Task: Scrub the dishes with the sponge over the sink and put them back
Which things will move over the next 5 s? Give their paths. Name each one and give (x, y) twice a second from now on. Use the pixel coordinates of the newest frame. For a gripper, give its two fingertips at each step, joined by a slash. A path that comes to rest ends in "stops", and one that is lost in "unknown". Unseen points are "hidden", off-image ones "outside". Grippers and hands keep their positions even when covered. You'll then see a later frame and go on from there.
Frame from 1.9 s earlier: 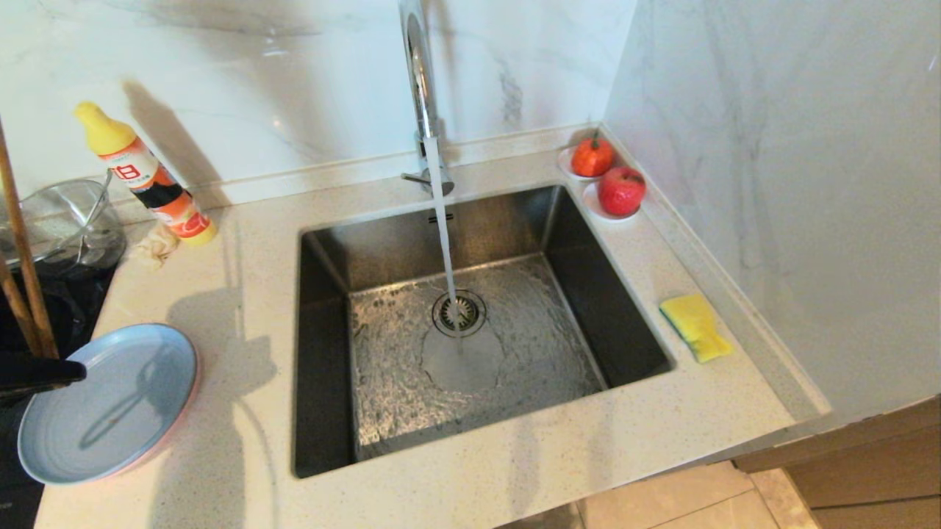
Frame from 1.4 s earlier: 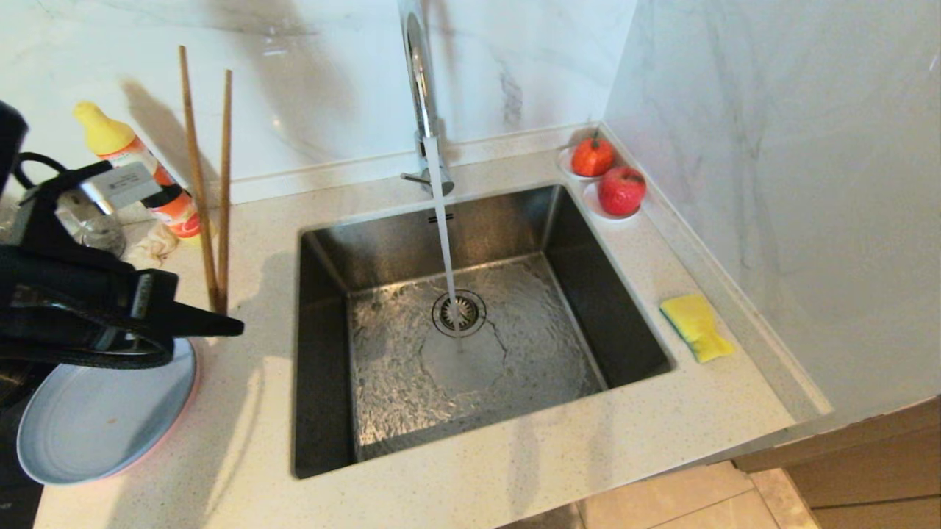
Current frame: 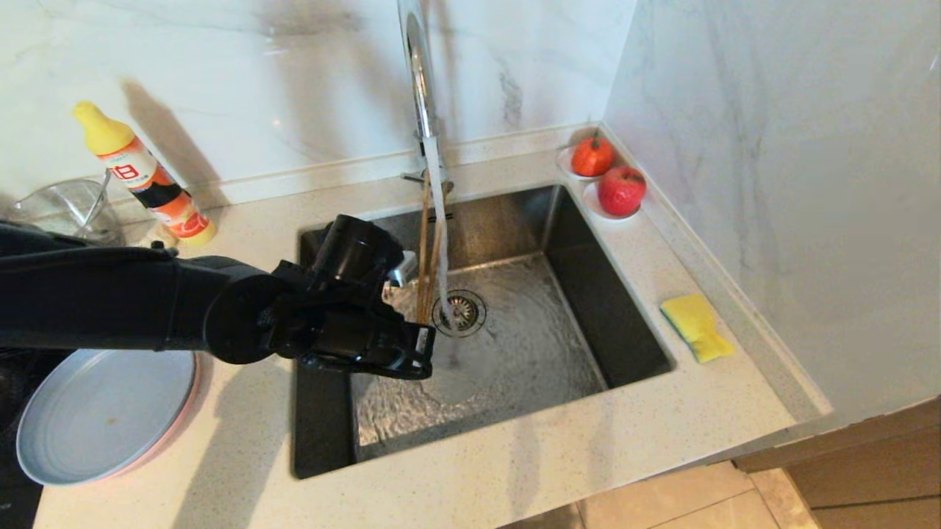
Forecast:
pair of wooden chopsticks: (428, 254) (436, 262) (444, 270) (434, 248) (431, 229) (432, 229) (417, 258) (351, 246) (218, 199) (131, 168) hidden
robot's left gripper: (422, 350)/(427, 351) (433, 352)/(438, 353) (437, 364)/(442, 365) (436, 347)/(441, 347) (441, 325)/(446, 325) (442, 323)/(447, 323) (424, 356)/(429, 356) (385, 365)/(390, 365) (273, 325)/(281, 323) (153, 267)/(163, 264) outside

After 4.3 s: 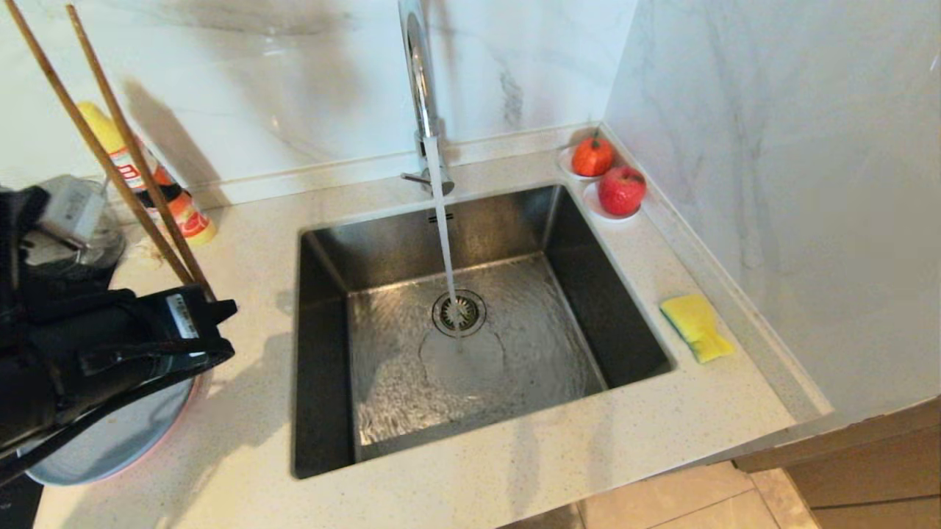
pair of wooden chopsticks: (131, 168) hidden hidden hidden hidden hidden hidden hidden (32, 238) (38, 234) (41, 232)
robot's left gripper: (222, 310)/(230, 308) (43, 194)/(54, 190) outside outside outside outside (5, 250)/(12, 247) (26, 238)/(32, 235) (11, 242)/(45, 226) outside/(21, 167) outside

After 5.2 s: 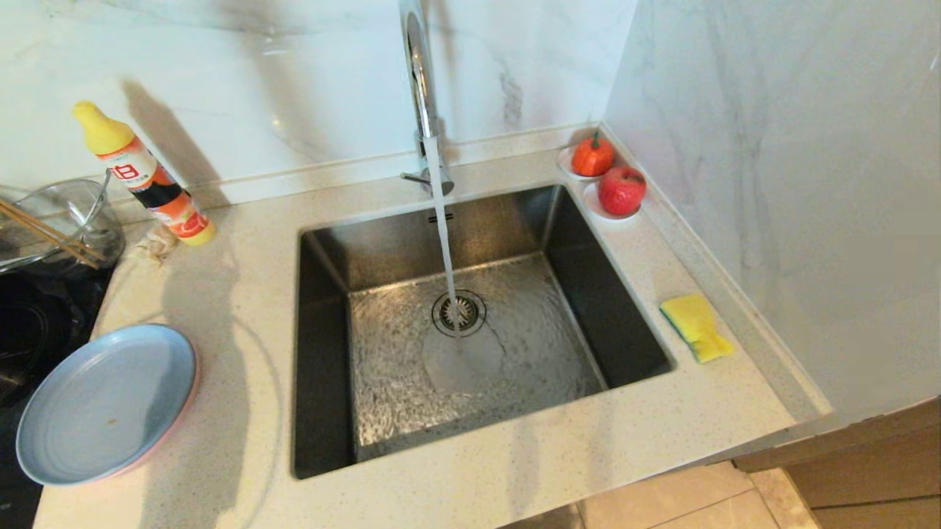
robot's right gripper: outside outside outside outside outside outside outside outside outside (883, 329)/(884, 329) (784, 359)/(785, 358)

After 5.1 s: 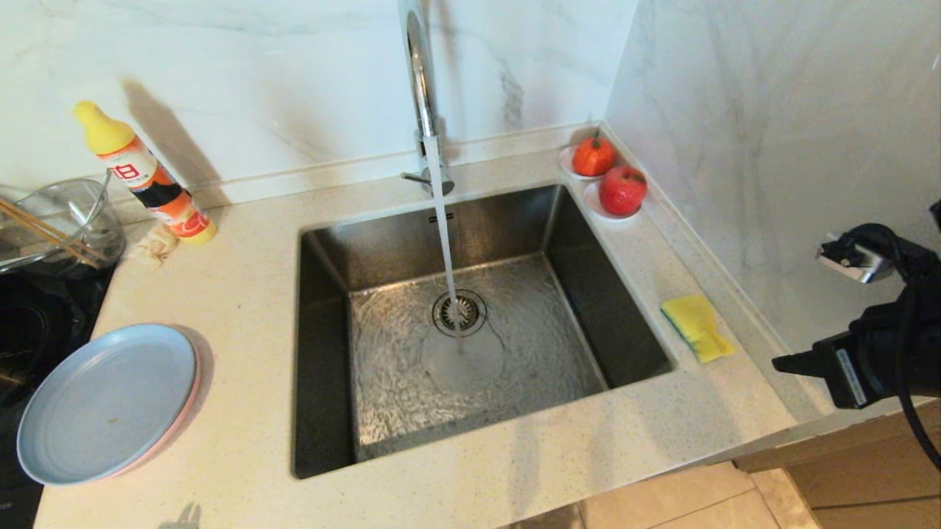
robot's right gripper: (776, 360)/(778, 359) (735, 365)/(737, 365) (709, 395)/(747, 384) (694, 403)/(756, 384) (682, 392)/(747, 374) (678, 393)/(741, 374) (681, 377)/(742, 355) (669, 355)/(730, 334) (662, 349)/(721, 325) (669, 356)/(729, 331) (674, 355)/(729, 332)

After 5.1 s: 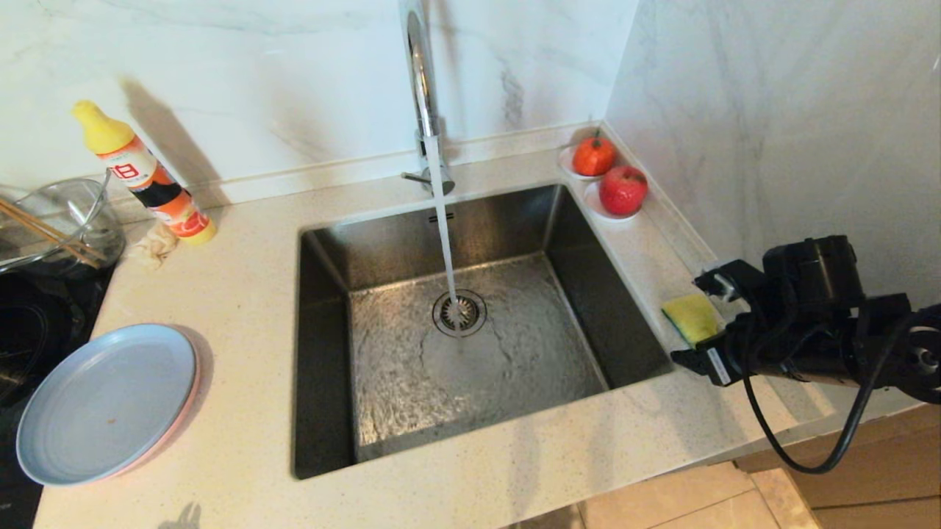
yellow and green sponge: (695, 326) (695, 323) (702, 319) (695, 320) (673, 353) (659, 378) (614, 370) (580, 376) (571, 383) stops
robot's right gripper: (677, 354)/(726, 334) (701, 345)/(703, 344) (710, 342)/(711, 341) (707, 341)/(709, 340) (682, 389)/(684, 387) (676, 432)/(678, 430) (620, 403)/(622, 402) (583, 418)/(585, 416) (579, 424)/(581, 423) stops

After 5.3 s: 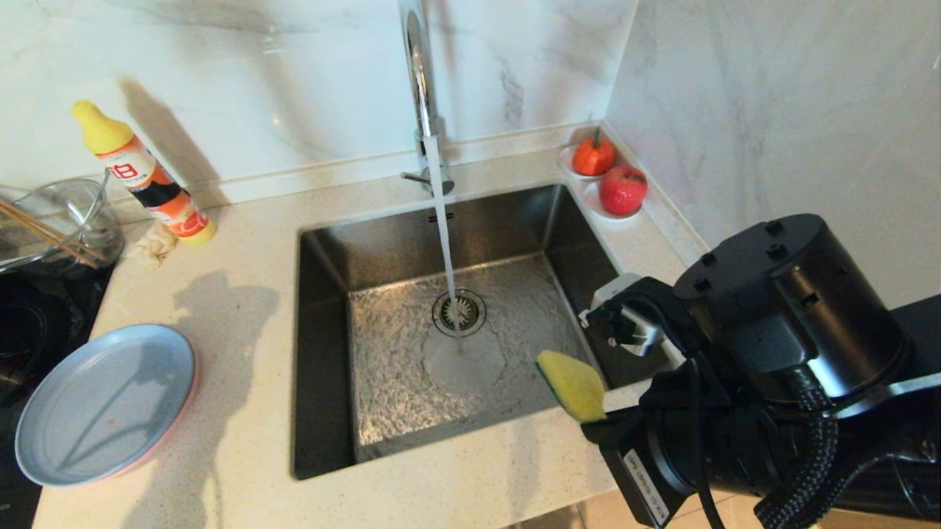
yellow and green sponge: (572, 391) (575, 396) (575, 404) (574, 407) (573, 410) stops
robot's left gripper: outside (41, 321)/(43, 320) (49, 324)/(50, 324) (47, 352)/(48, 351) (44, 361)/(45, 360) (42, 383)/(64, 353) (33, 403)/(75, 343) (33, 425)/(83, 353) (17, 417)/(69, 339) outside/(61, 347) outside/(54, 385)
robot's right gripper: (582, 429)/(584, 427) (583, 435)/(585, 434) (584, 443)/(586, 441) (583, 443)/(585, 441) (582, 449)/(584, 447) stops

